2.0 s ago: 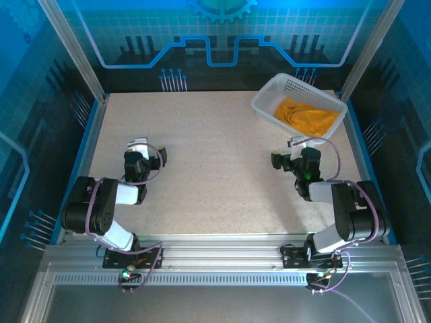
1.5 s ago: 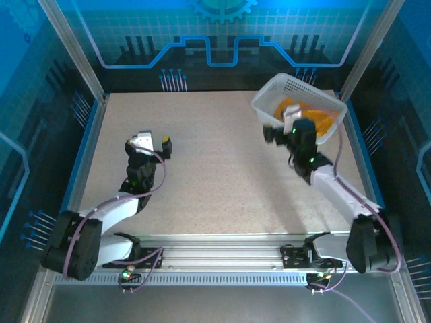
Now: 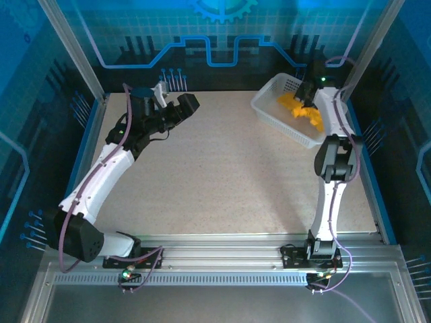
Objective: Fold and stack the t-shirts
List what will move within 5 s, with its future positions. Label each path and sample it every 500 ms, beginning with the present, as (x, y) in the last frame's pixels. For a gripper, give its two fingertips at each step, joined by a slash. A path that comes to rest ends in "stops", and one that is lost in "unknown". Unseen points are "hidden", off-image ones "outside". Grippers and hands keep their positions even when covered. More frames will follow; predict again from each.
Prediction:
orange t-shirt: (303, 110) (255, 55) (199, 157) (199, 157) (199, 157) (199, 157) (199, 157) (199, 157) (198, 154) (198, 154) (202, 143)
white plastic basket: (299, 110) (299, 110) (299, 110) (303, 110) (317, 110) stops
robot's left gripper: (184, 113)/(198, 102) (169, 120)/(184, 108) (156, 138)/(172, 126) (162, 155)/(175, 143) (181, 166)/(189, 159) (197, 156)/(204, 147) (204, 147)/(204, 147) (203, 138)/(203, 137) (204, 108)/(204, 107) (208, 100)/(208, 100) (206, 102)/(206, 102)
robot's right gripper: (305, 101)/(305, 101) (257, 49)/(258, 49) (216, 125)/(230, 125) (233, 120)/(245, 123) (258, 113)/(267, 116) (256, 107)/(268, 112) (242, 139)/(254, 143) (243, 137)/(243, 138) (249, 108)/(251, 108) (234, 137)/(243, 154) (242, 120)/(242, 120)

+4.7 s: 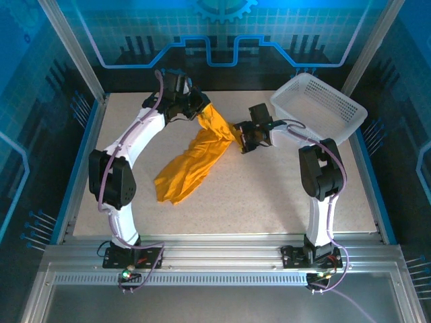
orange t-shirt: (197, 154) (205, 136) (202, 123) (198, 110) (191, 127) (191, 127) (189, 129) (181, 140) (180, 142) (181, 141) (186, 137)
robot's left gripper: (209, 103)/(209, 103) (200, 81)/(200, 81) (199, 11)/(199, 11) (177, 48)/(178, 47) (154, 149)/(163, 138) (191, 162)/(201, 152) (187, 165)/(188, 165) (142, 170)/(142, 169) (146, 170)/(146, 169) (146, 167)/(146, 167) (147, 166)/(147, 166)
robot's right gripper: (235, 132)/(239, 147) (254, 91)/(254, 91) (293, 16)/(293, 17) (226, 81)/(226, 81) (231, 131)/(239, 134) (238, 127)/(248, 130) (249, 126)/(259, 129) (249, 141)/(258, 146) (245, 145)/(249, 153) (244, 146)/(246, 155) (244, 147)/(245, 150)

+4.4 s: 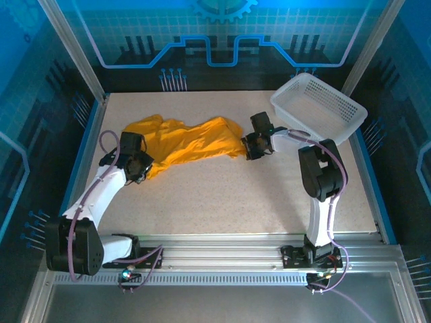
orange t-shirt: (180, 142) (185, 137) (191, 133) (197, 118) (204, 131) (211, 143) (211, 145) (212, 147) (216, 147) stops
robot's left gripper: (146, 167)/(146, 167) (147, 166)/(147, 166) (149, 153)/(149, 153) (143, 79)/(143, 78) (127, 42)/(127, 42) (153, 185)/(159, 172) (156, 188)/(161, 181) (158, 172)/(159, 172) (149, 157)/(155, 151) (150, 193)/(157, 184) (158, 177)/(169, 167)
robot's right gripper: (243, 146)/(246, 155) (244, 145)/(245, 151) (254, 131)/(254, 131) (258, 68)/(258, 68) (286, 39)/(286, 39) (284, 167)/(284, 167) (281, 172)/(281, 172) (288, 172)/(288, 172) (289, 177)/(298, 185) (291, 189)/(296, 198) (285, 188)/(288, 194)

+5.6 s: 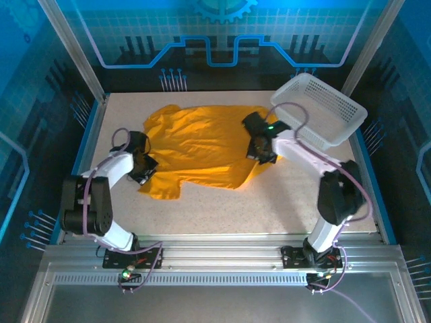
orange t-shirt: (209, 148) (204, 149) (211, 155) (214, 157) (214, 157) (215, 157) (215, 157) (215, 156) (213, 146) (205, 122) (195, 100)
robot's left gripper: (151, 175)/(152, 175) (141, 177)/(141, 177) (153, 187)/(153, 187) (149, 185)/(149, 185) (150, 185)/(150, 185) (151, 194)/(159, 184) (143, 214)/(154, 203) (151, 207)/(153, 205) (152, 168)/(152, 168) (117, 109)/(117, 109) (95, 69)/(95, 69)
robot's right gripper: (261, 157)/(261, 157) (263, 182)/(263, 183) (272, 199)/(283, 204) (285, 205)/(294, 212) (281, 209)/(286, 214) (295, 190)/(295, 190) (291, 186)/(291, 186) (288, 186)/(289, 186) (285, 143)/(285, 143) (290, 89)/(290, 89) (289, 66)/(289, 66)

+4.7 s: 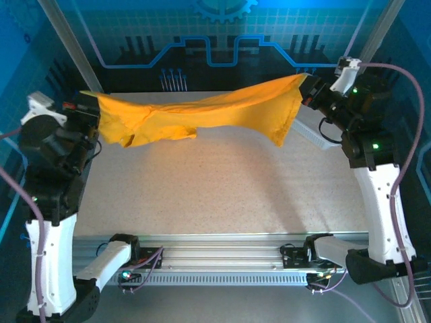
orange t-shirt: (200, 113) (192, 92) (183, 70) (183, 76) (193, 124) (195, 133) (196, 141) (198, 147) stops
robot's left gripper: (92, 94)/(92, 93) (118, 76)/(118, 76) (102, 37)/(102, 37) (106, 100)/(106, 100) (139, 169)/(141, 159) (150, 171)/(152, 166) (141, 198)/(143, 193) (135, 206)/(141, 194) (141, 224)/(147, 212) (148, 211)/(148, 210) (146, 215)/(146, 215)
robot's right gripper: (302, 79)/(302, 79) (263, 70)/(263, 70) (260, 35)/(260, 35) (287, 73)/(287, 73) (274, 139)/(282, 144) (253, 149)/(258, 151) (260, 167)/(266, 169) (267, 175)/(275, 178) (269, 173)/(278, 177) (278, 181)/(285, 186) (278, 185)/(283, 189)

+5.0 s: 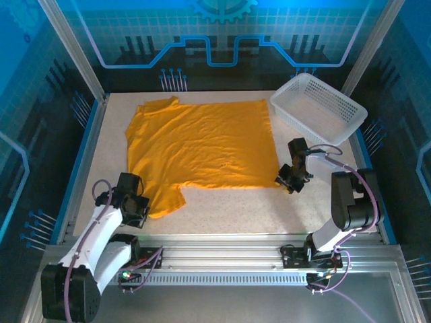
orange t-shirt: (199, 149) (198, 155) (200, 155) (202, 146) (203, 143) (203, 143) (203, 142) (203, 141) (203, 141) (204, 142) (206, 144)
robot's left gripper: (146, 215)/(146, 215) (142, 220)/(142, 220) (144, 193)/(144, 193) (145, 149)/(145, 148) (145, 134)/(145, 134) (146, 130)/(146, 130) (145, 126)/(145, 126) (129, 149)/(139, 138) (129, 183)/(130, 169) (128, 170)/(128, 170) (132, 167)/(132, 167)
robot's right gripper: (278, 185)/(283, 189) (283, 188)/(284, 188) (282, 180)/(282, 180) (276, 155)/(276, 155) (276, 152)/(276, 152) (278, 151)/(278, 151) (276, 144)/(276, 144) (273, 143)/(281, 149) (272, 161)/(279, 169) (275, 161)/(275, 161) (281, 159)/(281, 159)

